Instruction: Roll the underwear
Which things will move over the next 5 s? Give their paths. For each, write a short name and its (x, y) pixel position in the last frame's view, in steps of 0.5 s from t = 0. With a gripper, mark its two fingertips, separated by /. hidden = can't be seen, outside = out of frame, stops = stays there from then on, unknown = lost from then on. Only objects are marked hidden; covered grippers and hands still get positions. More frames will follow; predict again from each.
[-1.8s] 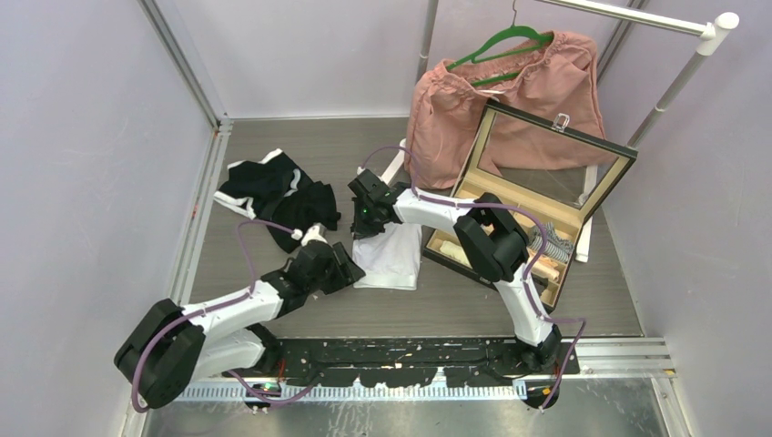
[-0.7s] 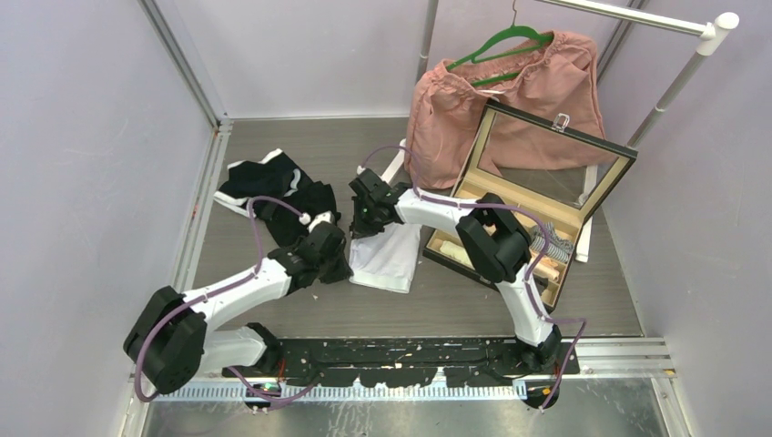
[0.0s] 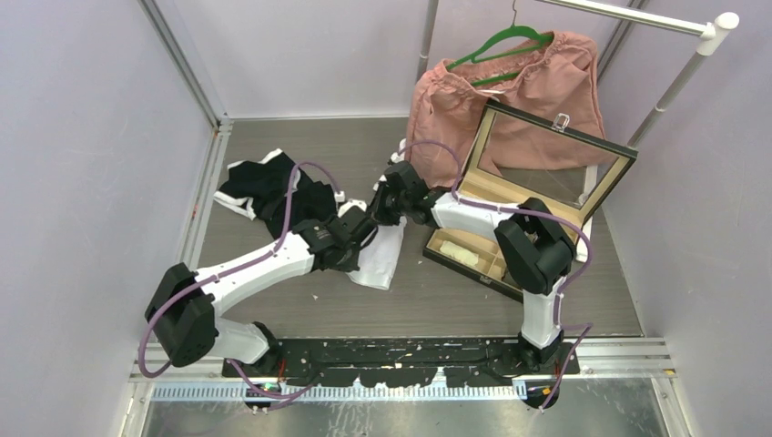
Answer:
robot's left gripper: (347, 263)/(348, 263) (368, 265)/(369, 265) (379, 271)/(380, 272) (386, 274)/(386, 274) (389, 276)/(390, 276) (393, 275)/(393, 276) (393, 276)/(393, 276) (384, 280)/(385, 280) (380, 271)/(393, 276) (350, 264)/(365, 266) (351, 262)/(370, 261)
robot's right gripper: (363, 220)/(363, 220) (378, 221)/(378, 221) (396, 227)/(396, 227) (405, 235)/(405, 235) (409, 236)/(413, 237) (408, 232)/(417, 236) (411, 226)/(425, 232) (425, 218)/(439, 225) (426, 221)/(440, 228) (407, 224)/(418, 229) (392, 238)/(406, 241)

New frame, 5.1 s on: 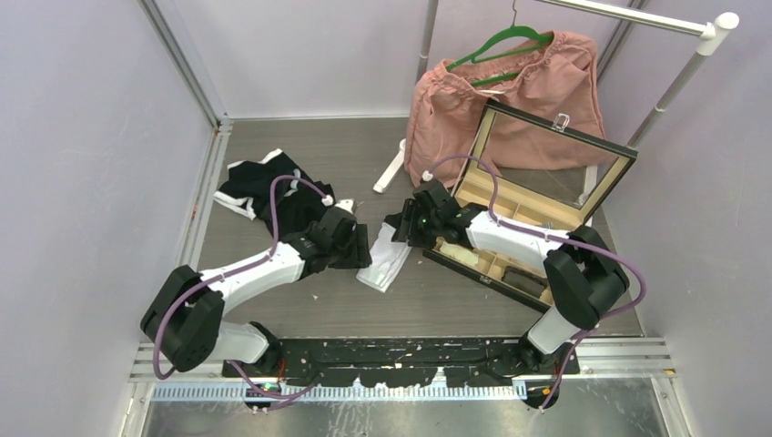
white underwear with black waistband: (390, 250) (390, 250) (390, 250) (377, 259) (367, 264) (365, 264) (365, 262) (366, 258) stops
robot's left gripper: (351, 260)/(370, 259) (363, 249)/(379, 248) (378, 238)/(389, 238) (375, 246)/(377, 246) (348, 260)/(353, 259) (335, 262)/(351, 258) (353, 267)/(366, 267) (369, 261)/(380, 261) (371, 247)/(382, 246) (368, 241)/(381, 241) (367, 269)/(378, 269)
robot's right gripper: (393, 239)/(408, 243) (405, 242)/(420, 246) (410, 245)/(426, 249) (412, 246)/(428, 249) (410, 243)/(429, 246) (413, 221)/(436, 220) (414, 232)/(438, 229) (412, 239)/(434, 234) (404, 242)/(427, 233) (392, 270)/(405, 243) (395, 286)/(396, 256)

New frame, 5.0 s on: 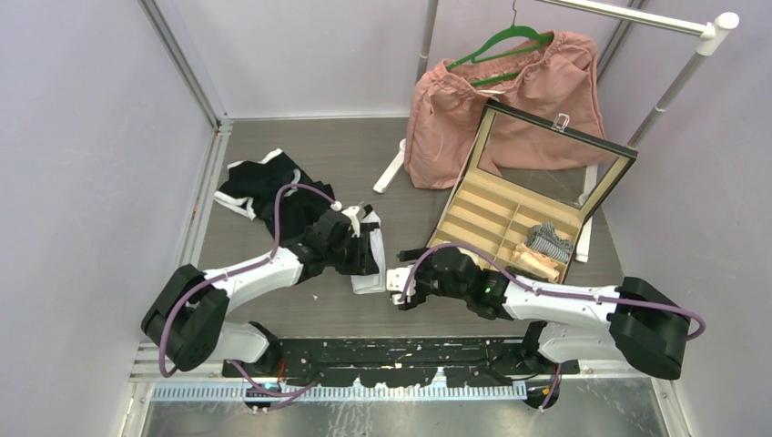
robot's left gripper: (367, 269)/(378, 269) (371, 270)/(381, 271) (371, 270)/(380, 270) (368, 256)/(370, 256) (370, 266)/(371, 266) (372, 270)/(372, 270) (376, 269)/(376, 269) (377, 269)/(377, 269) (378, 268)/(378, 268) (374, 268)/(375, 268) (350, 250)/(356, 249)
robot's right gripper: (395, 286)/(396, 256) (396, 303)/(391, 275) (395, 306)/(388, 279) (394, 306)/(388, 280) (386, 299)/(379, 274) (388, 300)/(379, 276) (388, 297)/(378, 276) (383, 289)/(375, 273) (382, 281)/(381, 280) (380, 282)/(379, 280) (380, 291)/(380, 289)

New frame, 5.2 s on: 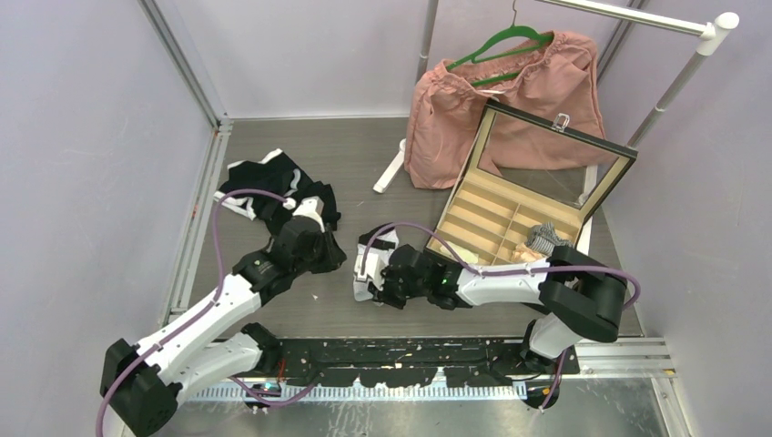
robot's left gripper: (340, 256)/(345, 255) (338, 264)/(343, 264) (341, 267)/(345, 267) (352, 275)/(352, 275) (358, 277)/(359, 277) (358, 279)/(359, 279) (354, 276)/(355, 276) stops
robot's right gripper: (373, 298)/(373, 297) (364, 290)/(365, 289) (367, 284)/(368, 284) (365, 281)/(366, 280) (367, 279)/(368, 279) (367, 279)/(368, 279) (367, 279)/(370, 277) (374, 270)/(383, 266) (367, 273)/(370, 272) (366, 279)/(368, 278) (371, 275)/(374, 274)

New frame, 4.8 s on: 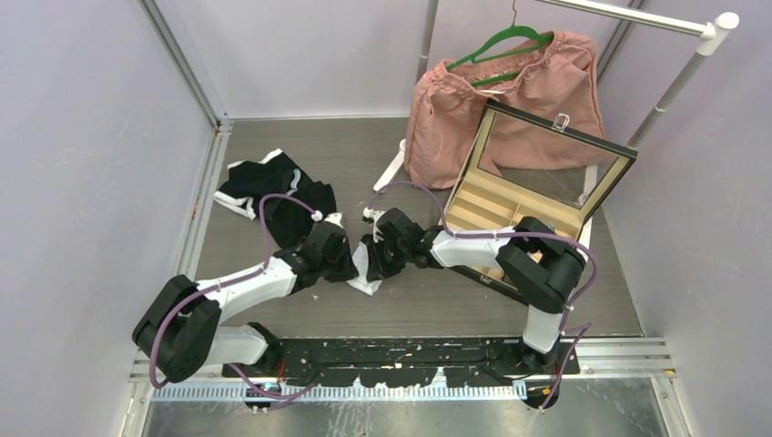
robot's left gripper: (356, 272)/(356, 272) (355, 274)/(356, 274) (361, 278)/(361, 278) (356, 282)/(356, 282) (356, 282)/(356, 282) (356, 282)/(357, 282) (356, 281)/(356, 281) (354, 280)/(355, 280) (350, 278)/(350, 278) (333, 277)/(334, 277) (334, 279)/(334, 279)
robot's right gripper: (369, 277)/(371, 277) (370, 273)/(373, 271) (367, 270)/(372, 267) (378, 271)/(388, 258) (370, 299)/(370, 277) (367, 300)/(363, 280) (372, 292)/(368, 274) (371, 287)/(369, 275) (371, 284)/(371, 280) (366, 291)/(367, 287) (360, 300)/(361, 297)

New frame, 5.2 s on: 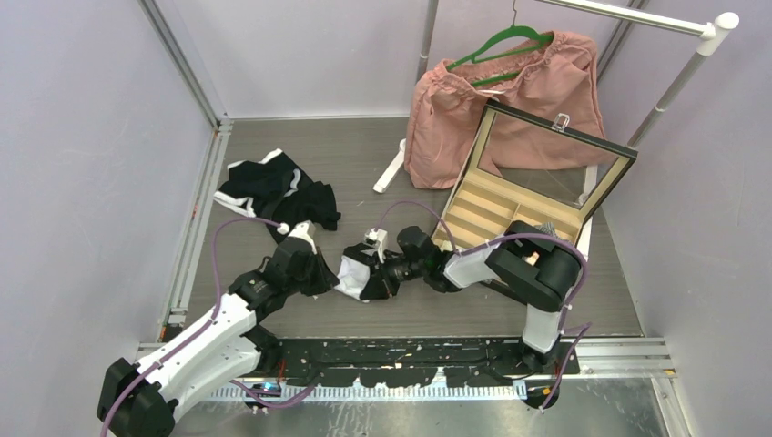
robot's left gripper: (337, 280)/(337, 279) (342, 275)/(343, 275) (348, 266)/(349, 266) (350, 257)/(351, 257) (350, 253)/(350, 253) (351, 253)/(352, 253) (345, 268)/(346, 268) (344, 268)/(345, 268) (356, 255)/(357, 255) stops
robot's right gripper: (360, 297)/(361, 294) (361, 276)/(363, 276) (364, 269)/(365, 269) (367, 266)/(368, 267) (370, 265)/(373, 265) (378, 261)/(384, 260) (379, 261)/(386, 259) (380, 266)/(388, 262) (379, 265)/(387, 261) (377, 265)/(386, 260) (376, 249)/(387, 240)

